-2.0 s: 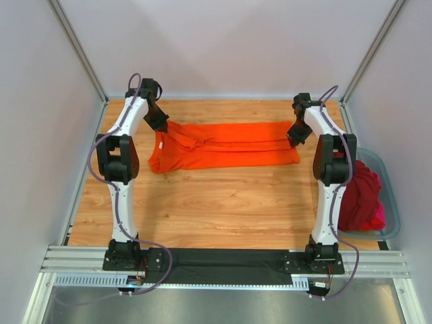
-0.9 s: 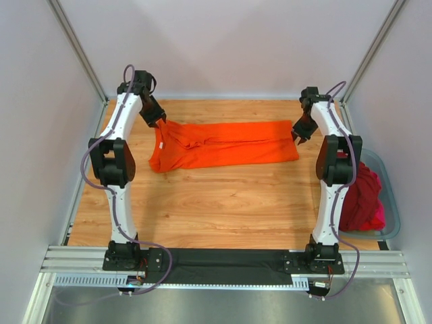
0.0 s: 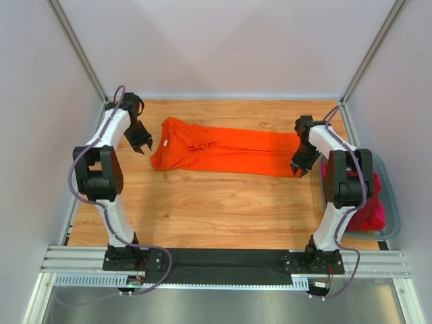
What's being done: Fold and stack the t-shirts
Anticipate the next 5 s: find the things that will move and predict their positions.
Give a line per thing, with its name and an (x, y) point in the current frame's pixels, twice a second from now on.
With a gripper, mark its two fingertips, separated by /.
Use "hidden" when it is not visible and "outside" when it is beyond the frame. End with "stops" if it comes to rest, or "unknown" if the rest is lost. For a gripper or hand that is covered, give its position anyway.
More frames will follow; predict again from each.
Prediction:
orange t-shirt: (225, 149) (225, 149) (219, 149) (218, 148) (218, 148) (218, 148) (218, 148) (218, 148) (218, 148) (213, 148) (210, 144)
robot's left gripper: (145, 153)/(150, 150) (155, 166)/(161, 162) (144, 157)/(150, 153) (145, 136)/(151, 132) (184, 143)/(189, 137) (183, 145)/(188, 139) (189, 131)/(189, 131) (193, 126)/(199, 120) (166, 146)/(172, 142) (154, 148)/(160, 144) (153, 132)/(160, 126)
robot's right gripper: (296, 175)/(300, 177) (289, 155)/(294, 157) (251, 135)/(257, 137) (215, 138)/(221, 138) (232, 140)/(238, 141) (240, 137)/(245, 138) (240, 138)/(246, 139) (240, 137)/(245, 139) (244, 152)/(250, 154) (256, 173)/(262, 174) (255, 171)/(261, 173)

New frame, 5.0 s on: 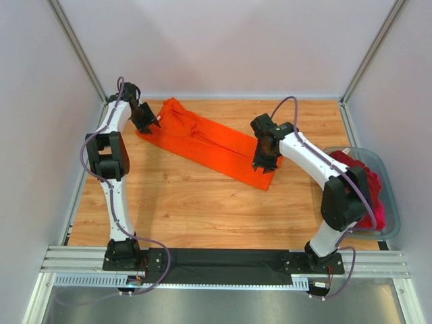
orange t-shirt: (209, 144) (209, 144) (209, 144) (203, 161) (199, 173) (199, 173) (200, 173) (201, 169) (200, 165) stops
robot's left gripper: (154, 132)/(161, 127) (223, 144)/(231, 142) (254, 176)/(261, 174) (225, 207)/(232, 205) (183, 216)/(194, 212) (157, 161)/(166, 155) (154, 151)/(162, 147) (164, 125)/(172, 120) (161, 150)/(170, 144) (177, 214)/(189, 207) (187, 231)/(199, 225)
robot's right gripper: (257, 170)/(263, 172) (276, 162)/(282, 165) (282, 165)/(289, 168) (282, 173)/(289, 175) (261, 196)/(267, 198) (251, 212)/(258, 213) (252, 218)/(252, 218) (245, 215)/(245, 215) (238, 210)/(244, 212) (240, 214)/(246, 215) (242, 222)/(244, 222)

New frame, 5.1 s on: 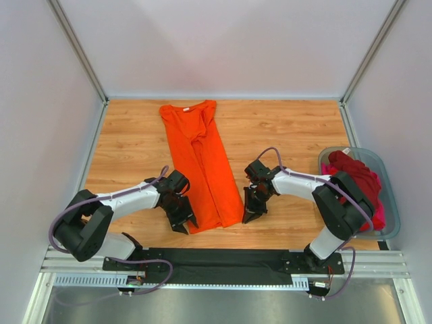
robot's left gripper: (188, 232)/(197, 227) (188, 232)/(188, 232) (167, 205)/(179, 200) (197, 120)/(207, 120) (193, 115)/(204, 114) (201, 117)/(211, 117) (207, 115)/(213, 115) (211, 117)/(217, 116) (202, 122)/(211, 119) (173, 203)/(184, 198) (168, 231)/(178, 223)
robot's right gripper: (243, 222)/(244, 222) (242, 222)/(247, 223) (240, 214)/(247, 215) (241, 208)/(248, 209) (238, 200)/(245, 202) (234, 194)/(240, 195) (233, 192)/(240, 194) (234, 191)/(240, 193) (236, 195)/(243, 197) (236, 222)/(244, 224) (228, 231)/(236, 232)

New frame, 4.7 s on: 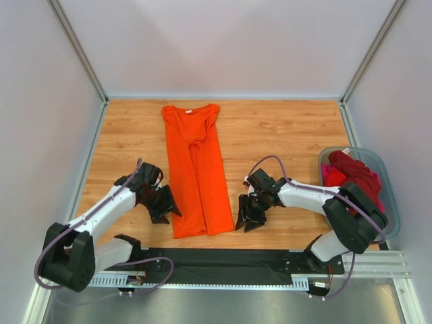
orange t-shirt: (197, 170) (197, 170) (197, 170) (197, 170) (196, 164) (194, 156) (194, 147) (193, 144) stops
robot's left gripper: (169, 222)/(180, 215) (167, 234)/(177, 226) (170, 238)/(177, 232) (175, 235)/(175, 235) (178, 223)/(178, 223) (176, 188)/(176, 188) (171, 153)/(171, 153) (168, 148)/(168, 148) (161, 137)/(165, 132) (174, 146)/(174, 146) (172, 153)/(172, 153)
robot's right gripper: (236, 229)/(243, 231) (226, 231)/(233, 233) (230, 231)/(232, 231) (232, 231)/(232, 231) (228, 218)/(228, 218) (220, 185)/(220, 185) (218, 149)/(218, 149) (216, 141)/(216, 141) (216, 129)/(220, 130) (218, 142)/(219, 142) (213, 142)/(213, 142)

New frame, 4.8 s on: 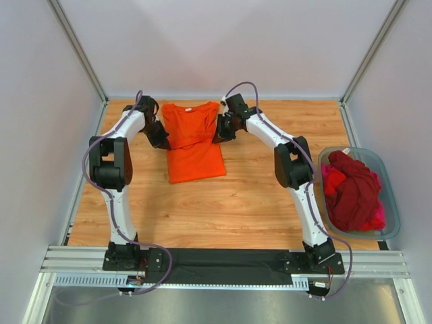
orange t-shirt: (193, 142) (193, 142) (193, 142) (193, 142) (193, 142) (193, 142) (201, 153) (212, 170) (217, 177) stops
robot's left gripper: (171, 149)/(171, 149) (172, 145)/(172, 145) (162, 139)/(162, 139) (162, 165)/(167, 162) (167, 188)/(174, 184) (167, 181)/(173, 177) (165, 192)/(168, 190) (185, 192)/(188, 191) (222, 180)/(223, 180) (222, 165)/(223, 165) (209, 177)/(209, 177)
robot's right gripper: (214, 142)/(215, 142) (213, 141)/(214, 141) (216, 142)/(219, 143) (222, 160)/(229, 162) (221, 170)/(227, 172) (221, 172)/(223, 173) (228, 184)/(228, 184) (242, 218)/(242, 218) stops

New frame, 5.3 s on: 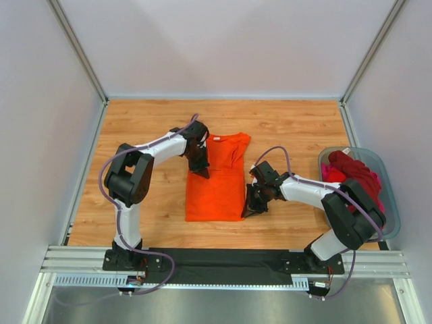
orange t-shirt: (216, 177) (216, 176) (217, 176) (217, 177) (217, 177) (217, 177) (218, 177) (220, 177) (220, 169) (218, 159) (219, 151)
robot's left gripper: (208, 177)/(208, 177) (204, 170)/(207, 169) (180, 209)/(188, 206) (181, 216)/(189, 212) (181, 217)/(189, 213) (185, 219)/(188, 218) (187, 215)/(187, 215) (186, 207)/(186, 207) (185, 183)/(185, 183) (190, 139)/(190, 139) (204, 119)/(204, 119)
robot's right gripper: (242, 216)/(242, 216) (242, 216)/(242, 216) (243, 219)/(243, 219) (241, 219)/(245, 220) (242, 220)/(246, 221) (243, 222)/(245, 222) (245, 223)/(245, 223) (249, 218)/(249, 218) (248, 199)/(248, 199) (246, 162)/(246, 162) (252, 150)/(252, 150)

